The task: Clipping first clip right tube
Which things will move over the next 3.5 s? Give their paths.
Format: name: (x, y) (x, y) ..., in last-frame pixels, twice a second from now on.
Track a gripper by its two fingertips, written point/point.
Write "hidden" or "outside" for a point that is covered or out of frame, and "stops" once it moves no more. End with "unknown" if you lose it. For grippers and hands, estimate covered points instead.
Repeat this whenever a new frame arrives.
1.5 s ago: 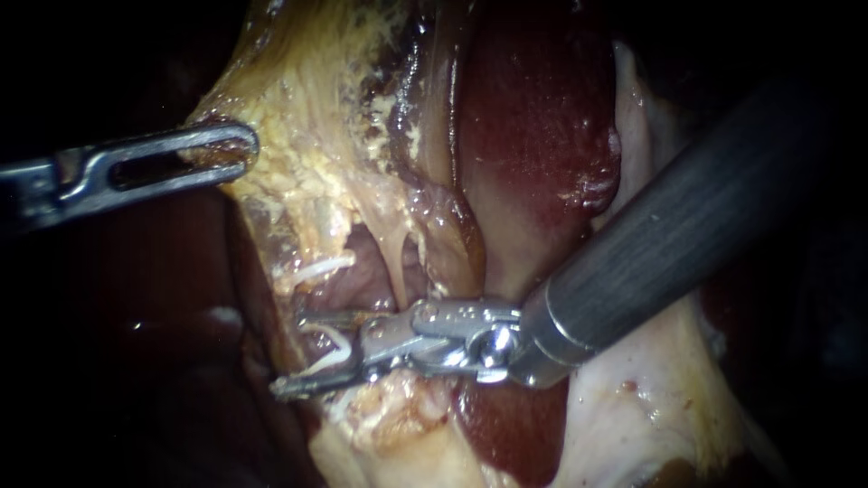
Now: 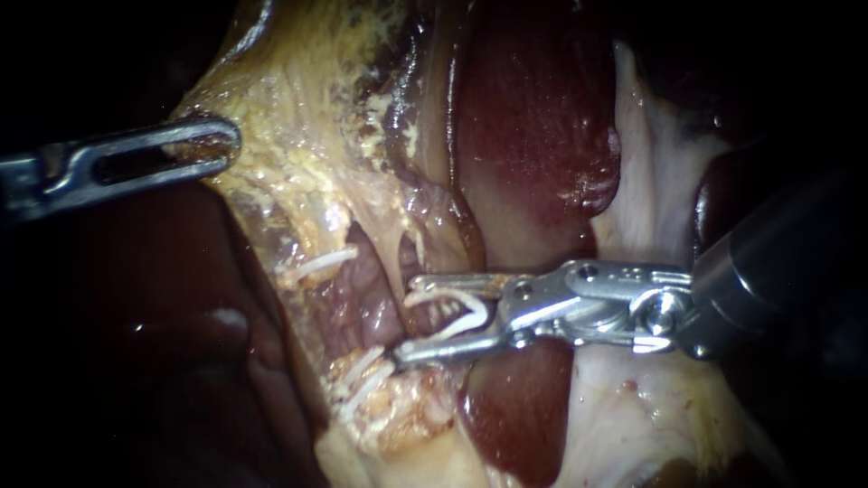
white surgical clip: (450, 314) (452, 310) (438, 325) (432, 347) (426, 368) (420, 389) (416, 386) (414, 384)
right gripper: (395, 355)/(411, 283) (401, 346)/(414, 277) (393, 363)/(388, 301) (391, 385)/(385, 322) (389, 406)/(382, 342) (387, 427)/(378, 363) (372, 413)/(375, 376) (364, 404)/(373, 384)

